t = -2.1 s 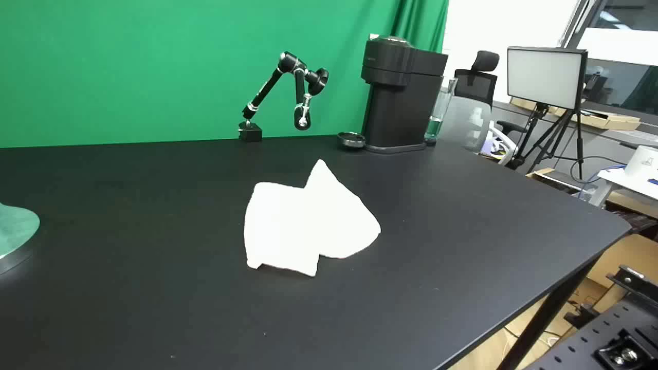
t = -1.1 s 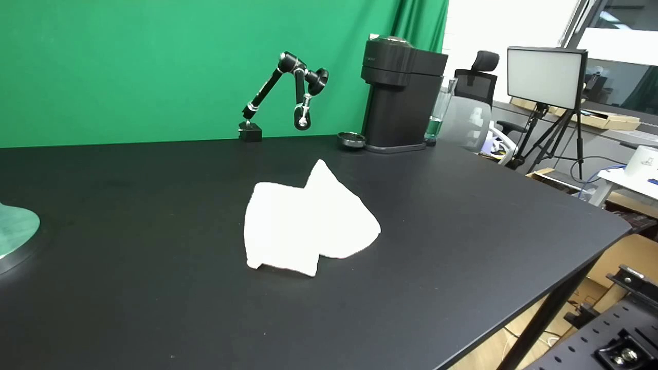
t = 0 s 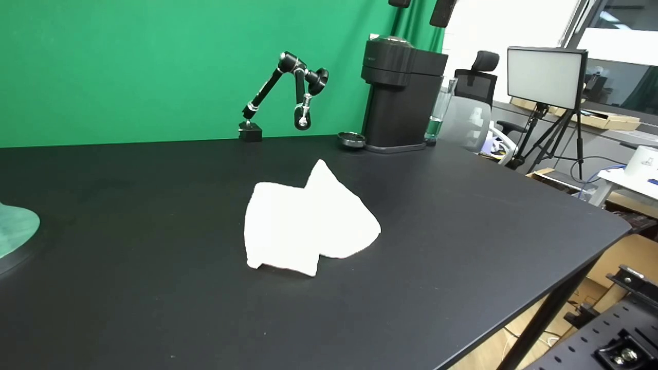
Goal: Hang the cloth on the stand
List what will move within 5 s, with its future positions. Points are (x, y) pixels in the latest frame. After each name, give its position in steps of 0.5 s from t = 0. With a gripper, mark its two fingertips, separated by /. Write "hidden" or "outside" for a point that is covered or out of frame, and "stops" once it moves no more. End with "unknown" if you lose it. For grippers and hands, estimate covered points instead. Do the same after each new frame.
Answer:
white cloth: (307, 221) (307, 221) (307, 221) (307, 221) (307, 222) (307, 222) (304, 208) (302, 156) (311, 114) (319, 112) (307, 175)
gripper: (435, 22)/(401, 4) (429, 57)/(395, 52) (395, 118)/(366, 132) (361, 149)/(331, 167) (338, 165)/(317, 177) (319, 178)/(314, 179) (304, 161)/(303, 161) (302, 69)/(301, 69) (321, 29)/(320, 29) (343, 35)/(342, 35) (350, 58)/(340, 56)

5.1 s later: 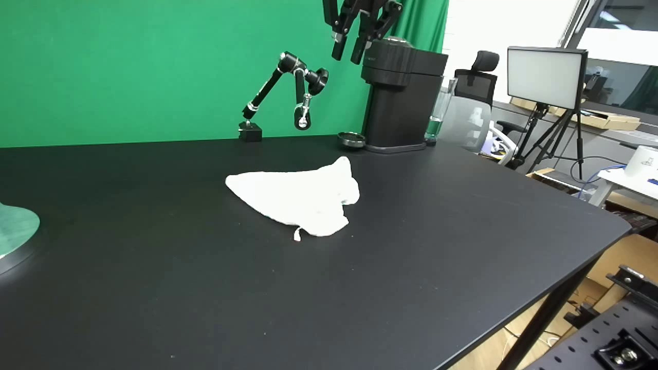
white cloth: (302, 195) (303, 193) (303, 193) (303, 193) (303, 193) (303, 194) (300, 182) (295, 154) (300, 110) (301, 113) (283, 154)
gripper: (354, 62)/(337, 58) (365, 65)/(327, 58) (372, 102)/(329, 102) (370, 142)/(328, 147) (354, 163)/(321, 168) (335, 174)/(324, 176) (318, 160)/(317, 161) (302, 90)/(301, 90) (304, 25)/(303, 25) (318, 33)/(317, 33) (325, 50)/(307, 50)

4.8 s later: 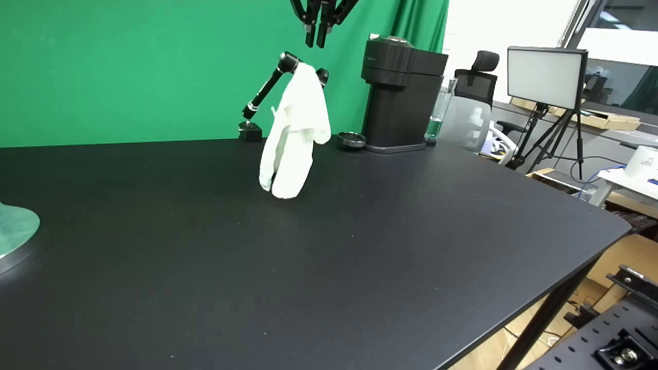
white cloth: (295, 131) (267, 185) (267, 185) (267, 185) (267, 185) (267, 185) (267, 185) (266, 186) (265, 185) (258, 174) (260, 133)
gripper: (319, 46)/(309, 46) (334, 52)/(304, 51) (318, 75)/(274, 78) (300, 114)/(255, 127) (319, 154)/(279, 170) (319, 180)/(279, 196) (307, 183)/(273, 196) (296, 194)/(282, 199) (286, 194)/(285, 195) (266, 141)/(265, 141) (272, 52)/(271, 52)

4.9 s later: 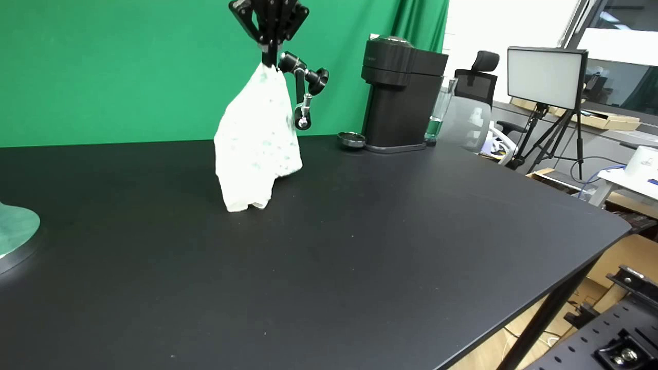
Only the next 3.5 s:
white cloth: (256, 139) (287, 97) (302, 96) (307, 103) (312, 111) (310, 119) (306, 126) (303, 134)
gripper: (269, 63)/(268, 64) (314, 7)/(313, 7) (351, 31)/(350, 31) (363, 66)/(362, 66) (379, 94)/(378, 94) (389, 121)/(388, 121) (400, 145)/(394, 145) (407, 141)/(378, 139)

